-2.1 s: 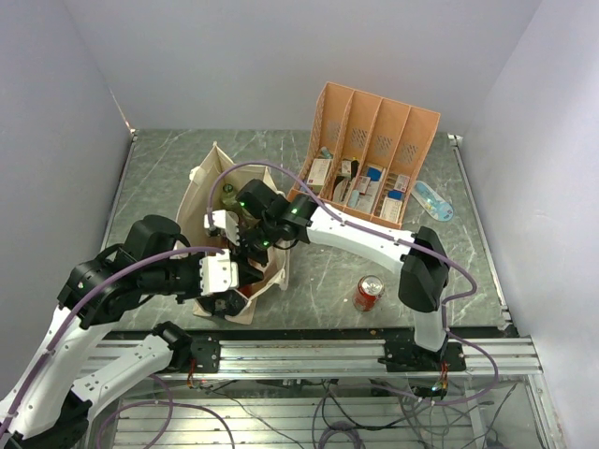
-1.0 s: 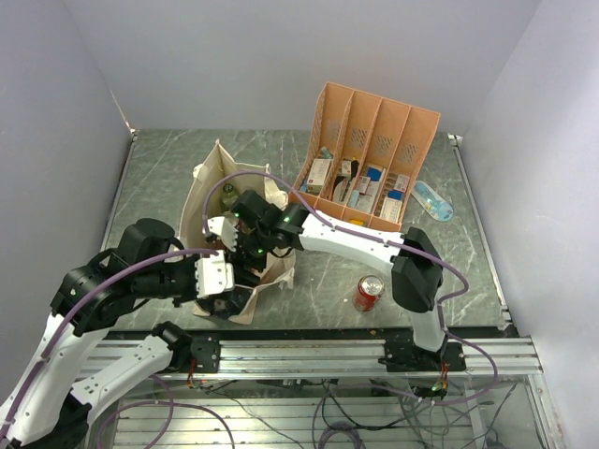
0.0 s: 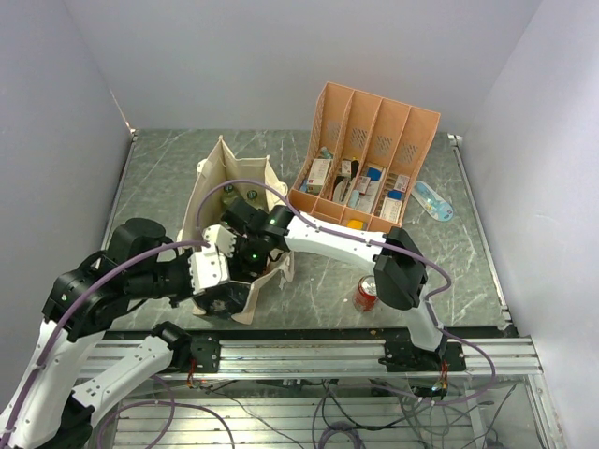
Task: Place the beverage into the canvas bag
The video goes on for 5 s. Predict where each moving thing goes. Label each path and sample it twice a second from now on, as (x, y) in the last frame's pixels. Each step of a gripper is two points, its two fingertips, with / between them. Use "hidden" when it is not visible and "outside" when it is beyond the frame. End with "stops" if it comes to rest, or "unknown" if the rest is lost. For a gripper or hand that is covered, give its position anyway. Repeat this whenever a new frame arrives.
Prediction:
robot's right gripper: (246, 288)/(250, 267) (249, 287)/(253, 266) (252, 281)/(256, 260) (252, 280)/(257, 259) (251, 281)/(256, 260) (251, 282)/(255, 260) (250, 288)/(256, 260) (248, 284)/(255, 253) (247, 261)/(254, 230) (265, 196)/(281, 164) (349, 259)/(361, 225)

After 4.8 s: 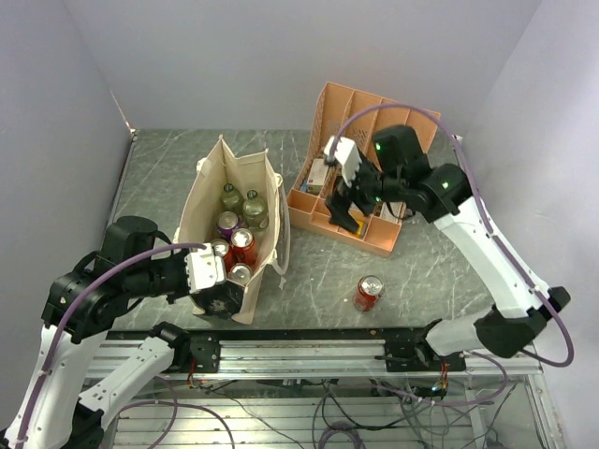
red soda can: (368, 293) (368, 293) (368, 293) (368, 293) (337, 277) (284, 249) (231, 222) (220, 244) hidden hidden hidden
robot's right gripper: (329, 221)/(345, 187) (373, 296)/(381, 262) (372, 303)/(379, 271) (368, 301)/(373, 275) (354, 270)/(360, 248) (316, 184)/(329, 158) (240, 226)/(245, 201) (220, 261)/(224, 243) (209, 277)/(216, 260) (207, 287)/(217, 267) (209, 292)/(221, 272)

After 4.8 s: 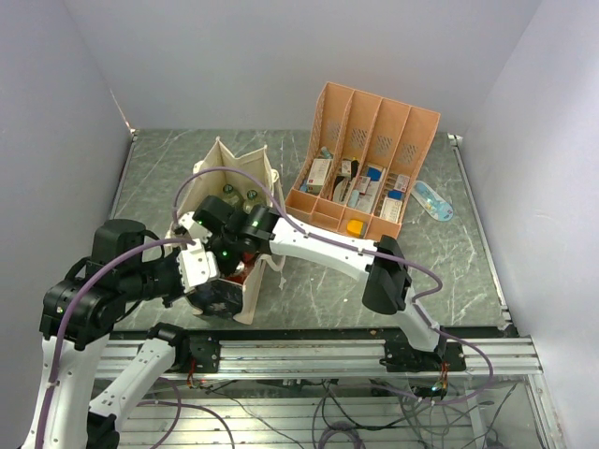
robot's left gripper: (210, 276)/(210, 276) (209, 276)/(209, 276) (208, 277)/(208, 277) (207, 278)/(207, 278) (207, 278)/(207, 278) (207, 277)/(207, 277) (207, 277)/(207, 277) (207, 268)/(209, 277) (178, 201)/(206, 237) (139, 137)/(184, 152) (123, 141)/(167, 149)
robot's right gripper: (209, 290)/(220, 270) (208, 292)/(220, 273) (211, 296)/(222, 276) (216, 301)/(228, 279) (214, 304)/(229, 275) (212, 292)/(227, 265) (211, 256)/(226, 229) (249, 167)/(273, 137) (380, 114)/(418, 104) (448, 93)/(495, 91) (465, 104)/(515, 107)

